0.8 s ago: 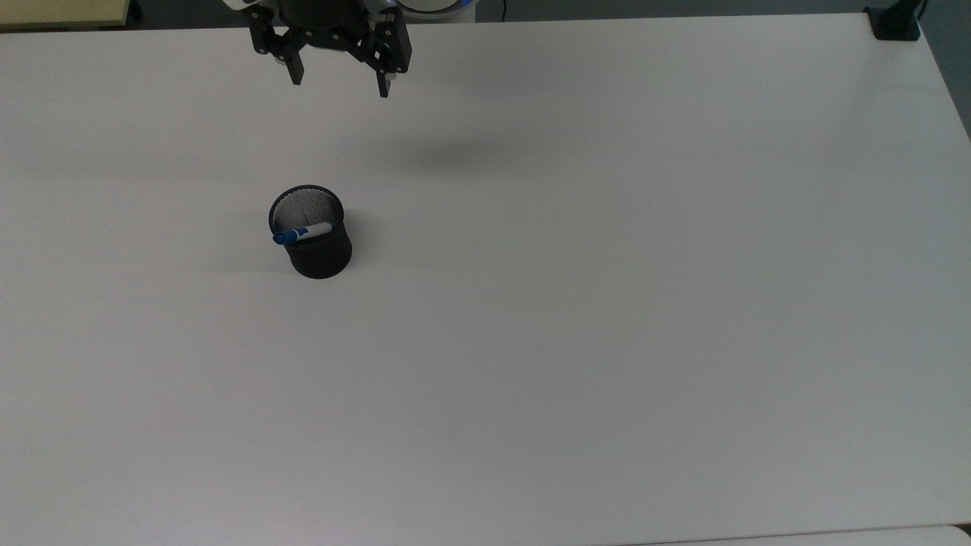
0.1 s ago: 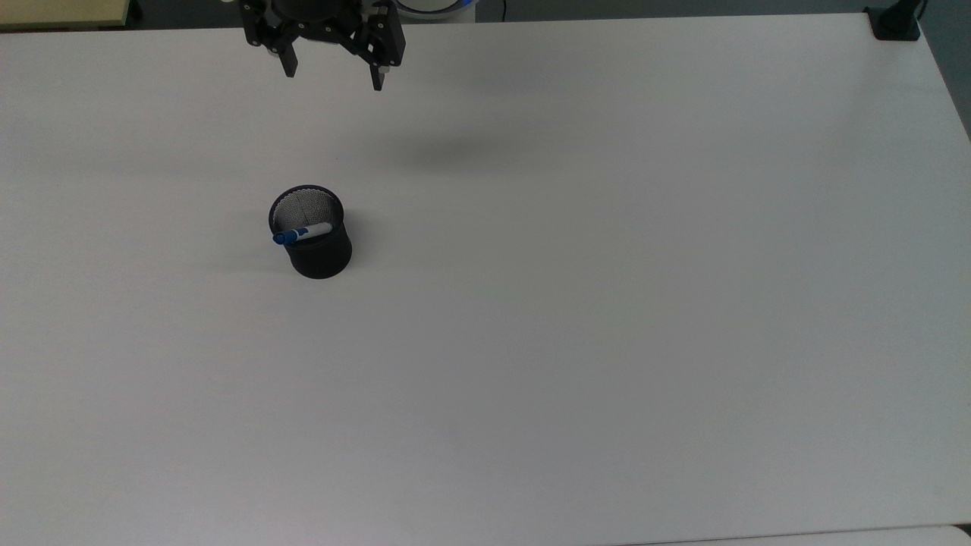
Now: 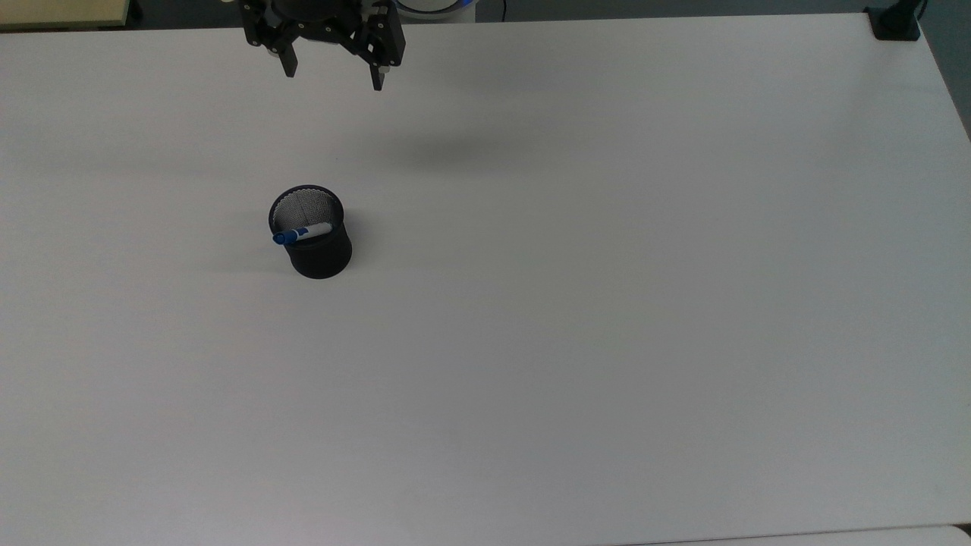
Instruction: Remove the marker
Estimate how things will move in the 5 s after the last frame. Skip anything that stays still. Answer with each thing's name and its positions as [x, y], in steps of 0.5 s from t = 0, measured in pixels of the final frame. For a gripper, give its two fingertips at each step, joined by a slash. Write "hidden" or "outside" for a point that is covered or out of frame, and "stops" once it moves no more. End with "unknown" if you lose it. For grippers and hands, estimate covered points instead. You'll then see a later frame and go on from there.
blue and white marker: [302, 234] [302, 234] [302, 234] [302, 234] [302, 234] [302, 234] [302, 234] [302, 233] [291, 233] [310, 215] [417, 178]
gripper: [295, 71]/[375, 83] [266, 74]/[347, 85] [200, 138]/[274, 149] [206, 168]/[268, 176] [211, 182]/[264, 190] [233, 213]/[284, 222] [243, 227]/[288, 235] [264, 233]/[299, 239] [273, 242]/[288, 244] [262, 215]/[278, 217] [397, 183]/[413, 183]

